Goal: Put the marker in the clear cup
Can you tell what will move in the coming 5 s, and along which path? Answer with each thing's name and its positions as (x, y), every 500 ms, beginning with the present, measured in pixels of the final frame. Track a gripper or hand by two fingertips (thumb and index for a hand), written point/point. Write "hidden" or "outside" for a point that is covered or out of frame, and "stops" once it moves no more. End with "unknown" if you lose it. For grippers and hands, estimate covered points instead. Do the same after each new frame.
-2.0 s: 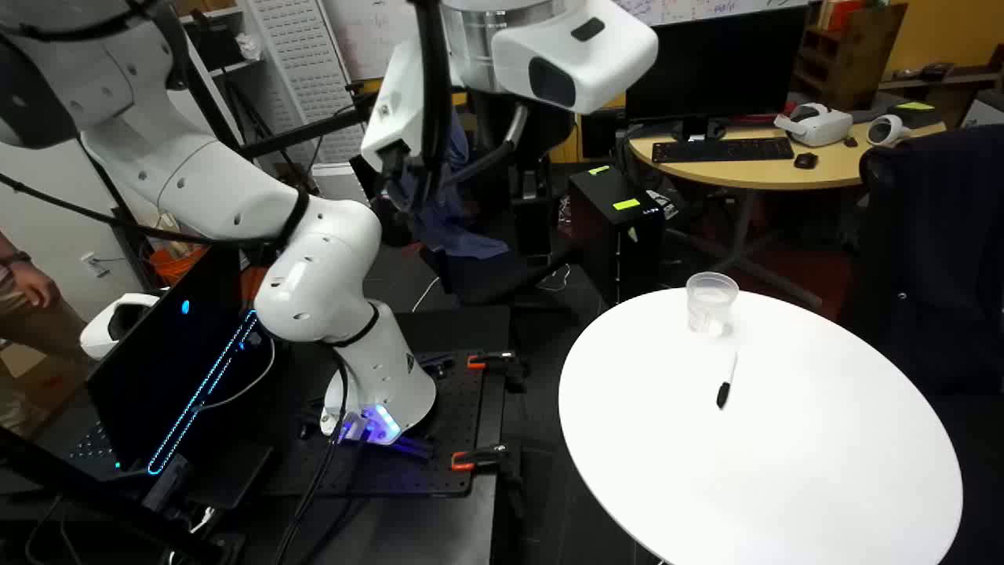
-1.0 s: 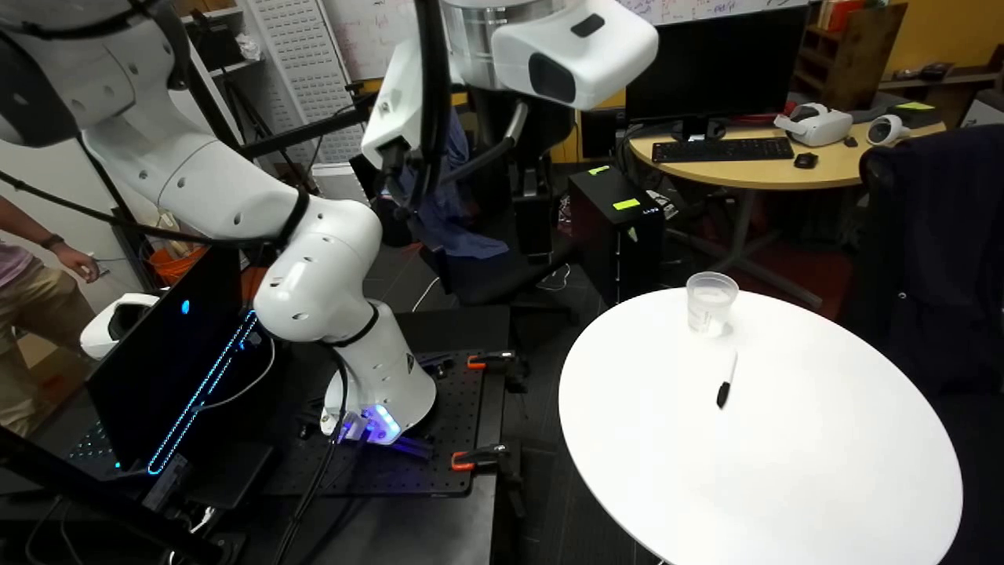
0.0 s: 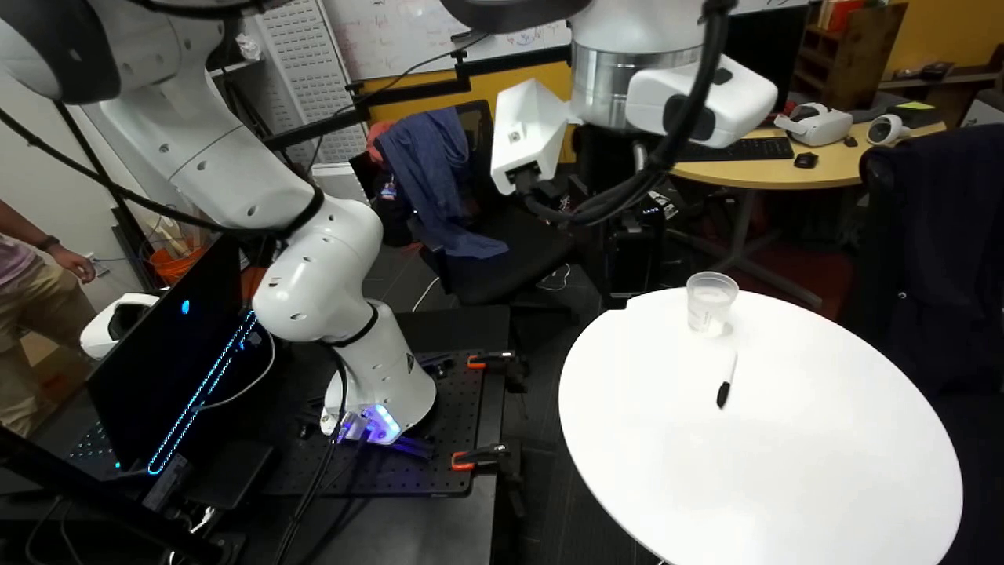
human hand on the right: (82, 279)/(89, 281) (88, 274)/(96, 276) (97, 267)/(105, 270) (106, 261)/(114, 263) (109, 254)/(116, 257) (109, 251)/(117, 254) (104, 264)/(112, 268) (104, 268)/(112, 272) (107, 265)/(115, 270) (111, 261)/(118, 265) (120, 255)/(127, 260)
gripper: (619, 305)/(603, 249) (661, 337)/(631, 286) (696, 351)/(656, 305) (722, 331)/(666, 295) (732, 314)/(667, 288) (741, 315)/(677, 292) (751, 324)/(687, 301) (754, 332)/(689, 309) (768, 344)/(700, 328) (779, 348)/(714, 339) (777, 333)/(718, 325)

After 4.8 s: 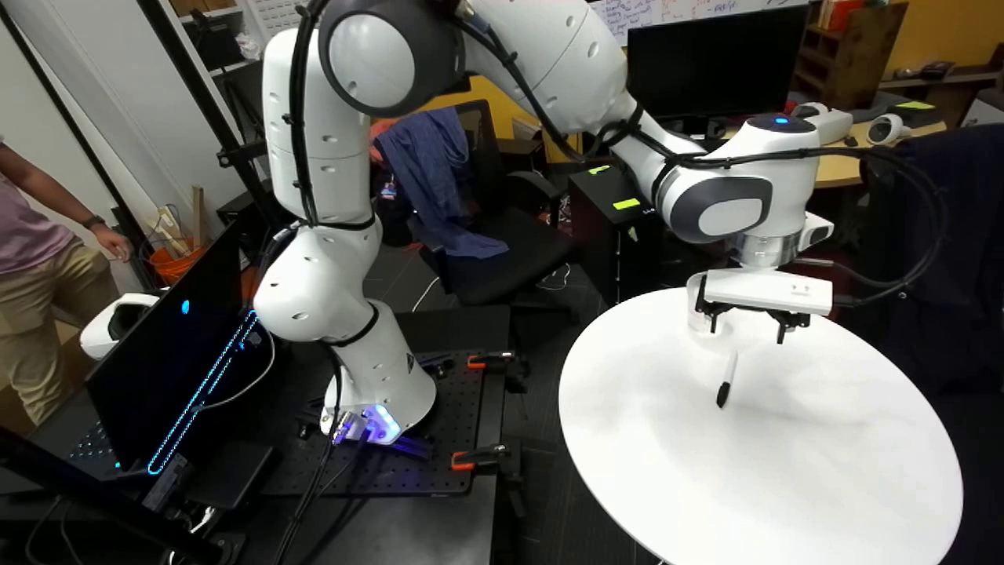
white marker with black cap: (728, 380) (728, 380) (728, 380) (728, 380) (728, 380) (728, 380) (728, 380) (730, 381) (738, 384) (746, 387) (751, 378)
gripper: (778, 339)/(717, 331) (774, 334)/(717, 325) (763, 351)/(710, 340) (757, 357)/(705, 345) (756, 362)/(705, 349) (759, 367)/(708, 353) (761, 374)/(710, 359) (765, 381)/(715, 365) (765, 381)/(725, 369) (756, 377)/(745, 374) (752, 372)/(745, 370)

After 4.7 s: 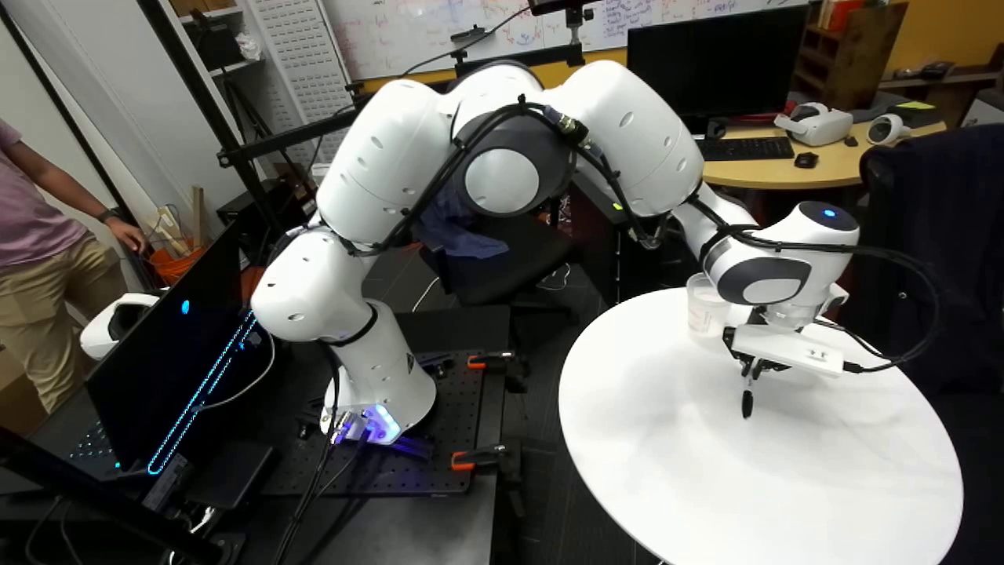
white marker with black cap: (748, 388) (752, 373) (756, 359) (759, 343) (755, 323) (752, 304) (746, 295) (738, 289) (731, 282) (726, 282) (721, 282)
gripper: (754, 376)/(746, 374) (753, 367)/(746, 365) (762, 355)/(755, 352) (769, 343)/(761, 340) (765, 326)/(757, 324) (758, 307)/(750, 306) (753, 294)/(744, 294) (743, 291)/(735, 291) (739, 285)/(731, 285) (732, 287)/(725, 287) (724, 287)/(717, 287)

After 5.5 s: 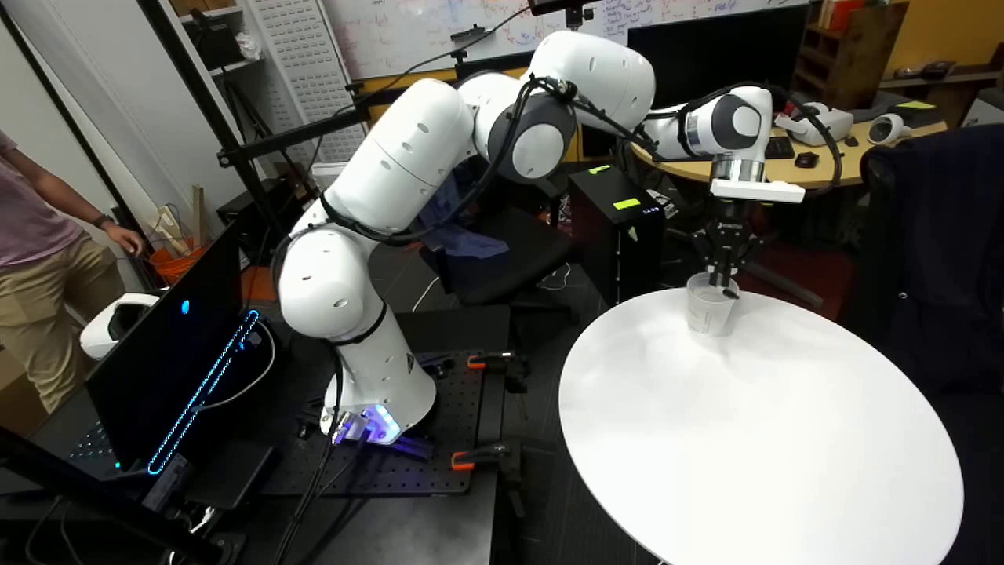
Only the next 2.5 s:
white marker with black cap: (720, 287) (718, 297) (716, 307) (714, 315) stops
human hand on the right: (129, 253)/(135, 257) (125, 255)/(131, 260) (121, 257)/(127, 262) (113, 262)/(120, 266) (91, 275)/(100, 278) (74, 286)/(85, 287)
gripper: (724, 286)/(714, 285) (740, 283)/(704, 280) (759, 275)/(711, 271) (794, 268)/(737, 265) (843, 280)/(775, 276) (869, 306)/(792, 300)

